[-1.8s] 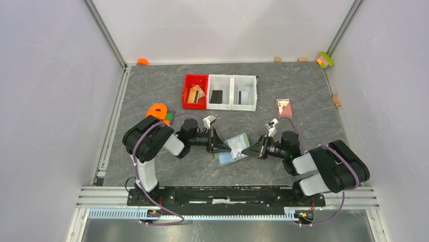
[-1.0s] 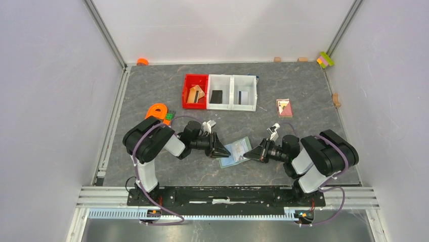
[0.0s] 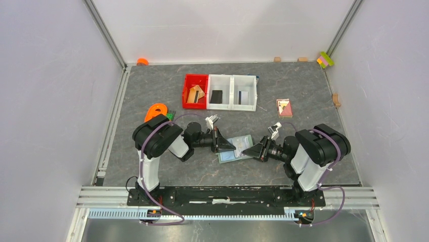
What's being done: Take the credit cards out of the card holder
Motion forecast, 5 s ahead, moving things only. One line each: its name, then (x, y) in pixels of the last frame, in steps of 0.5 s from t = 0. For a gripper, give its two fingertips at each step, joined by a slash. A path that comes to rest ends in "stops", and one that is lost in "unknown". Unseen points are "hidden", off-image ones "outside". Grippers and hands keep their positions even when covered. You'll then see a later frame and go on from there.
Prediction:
white credit card: (240, 148) (239, 150) (237, 152) (235, 153) (234, 152) (233, 152) stops
robot's left gripper: (236, 148)/(236, 148) (234, 150)/(234, 150) (231, 153)/(231, 153) (228, 154)/(228, 154) (225, 153)/(225, 153) (224, 152)/(224, 152) (223, 151)/(223, 151) (224, 151)/(224, 151) (225, 153)/(225, 153) stops
robot's right gripper: (243, 151)/(244, 153) (245, 152)/(245, 152) (246, 154)/(246, 154) (248, 153)/(248, 153) (249, 153)/(249, 153) (251, 152)/(251, 152) (252, 144)/(260, 144) (248, 145)/(255, 142) (236, 149)/(241, 147) (234, 151)/(237, 150) (233, 152)/(235, 151)

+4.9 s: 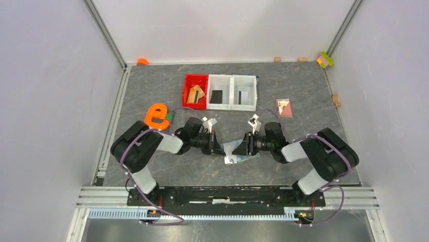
white credit card: (231, 154) (229, 148) (228, 142) (233, 120) (241, 93) (242, 97) stops
robot's left gripper: (225, 154)/(225, 154) (226, 155)/(226, 155) (224, 153)/(225, 153) (216, 154)/(218, 154) (204, 150)/(214, 151) (193, 146)/(206, 146) (198, 153)/(211, 153) (208, 157)/(221, 158) (219, 156)/(230, 155) (220, 154)/(231, 153) (226, 151)/(231, 151)
robot's right gripper: (233, 152)/(235, 152) (232, 151)/(232, 151) (229, 146)/(229, 146) (234, 104)/(234, 104) (242, 86)/(242, 86) (240, 93)/(244, 93) (244, 90)/(256, 88) (254, 116)/(270, 112) (257, 148)/(268, 145) (256, 151)/(262, 149) (252, 149)/(257, 147)

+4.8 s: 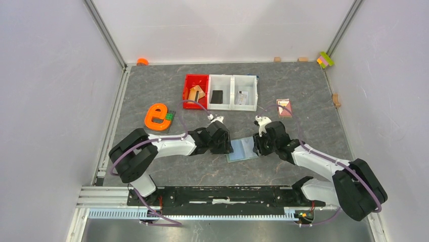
robot's left gripper: (225, 151)/(232, 151) (228, 150)/(229, 150) (229, 149)/(229, 149) (229, 149)/(229, 149) (229, 150)/(229, 150) (227, 154)/(227, 154) (226, 155)/(226, 155) (217, 159)/(222, 158) (210, 161)/(224, 160) (211, 163)/(225, 162) (206, 162)/(218, 161)
robot's right gripper: (254, 150)/(259, 147) (250, 149)/(254, 147) (241, 149)/(242, 149) (241, 152)/(249, 148) (238, 150)/(252, 144) (240, 147)/(254, 143) (247, 157)/(254, 155) (247, 158)/(250, 157) (248, 156)/(250, 156) (249, 155)/(249, 155) (245, 149)/(245, 149)

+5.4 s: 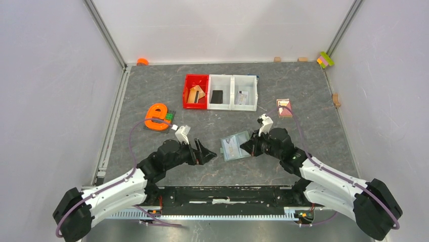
green card holder with clear sleeves: (237, 146) (234, 138) (231, 136) (232, 138) (231, 140) (236, 142) (238, 143) (239, 144) (239, 144) (237, 150) (236, 156)
robot's left gripper: (204, 153)/(215, 153) (209, 143)/(217, 144) (216, 139)/(221, 140) (220, 138)/(220, 138) (218, 141)/(218, 141) (224, 143)/(224, 143) (225, 142)/(225, 142) (227, 143)/(227, 143) (228, 142)/(228, 142) (229, 144)/(230, 144) (228, 147)/(228, 147)
robot's right gripper: (241, 145)/(241, 145) (239, 134)/(239, 134) (236, 134)/(236, 134) (237, 138)/(239, 137) (247, 133)/(250, 131) (240, 141)/(241, 141) (236, 146)/(237, 145) stops

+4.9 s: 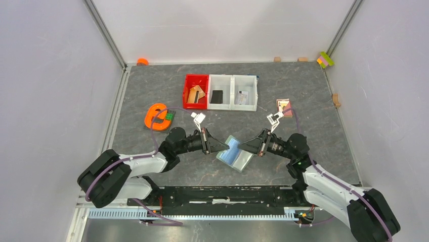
green card holder with clear sleeves: (236, 154) (235, 162) (237, 164) (237, 165) (239, 165) (237, 162) (234, 156) (233, 148) (232, 141) stops
robot's left gripper: (229, 146)/(229, 146) (227, 154)/(227, 154) (228, 155)/(229, 155) (229, 156)/(234, 155) (233, 159)/(233, 159) (230, 156)/(230, 156) (226, 152)/(226, 152) (224, 142)/(224, 142) (222, 138)/(222, 138) stops
robot's right gripper: (238, 145)/(238, 145) (241, 151)/(244, 150) (243, 163)/(245, 163) (239, 162)/(241, 162) (238, 161)/(240, 160) (241, 155)/(253, 151) (246, 159)/(258, 156) (243, 152)/(253, 149) (244, 144)/(248, 141) (241, 147)/(248, 142) (243, 148)/(246, 144)

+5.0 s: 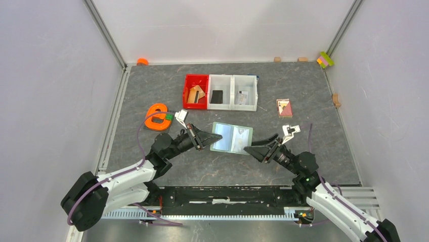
robot's left gripper: (222, 136)/(222, 136) (223, 137)/(223, 137) (225, 137)/(225, 137) (229, 136)/(229, 136) (228, 142)/(235, 143) (231, 148)/(232, 148) (228, 146)/(228, 146) (230, 145)/(231, 145) (230, 144)/(230, 144) (231, 143)/(232, 143) (235, 145)/(235, 145)

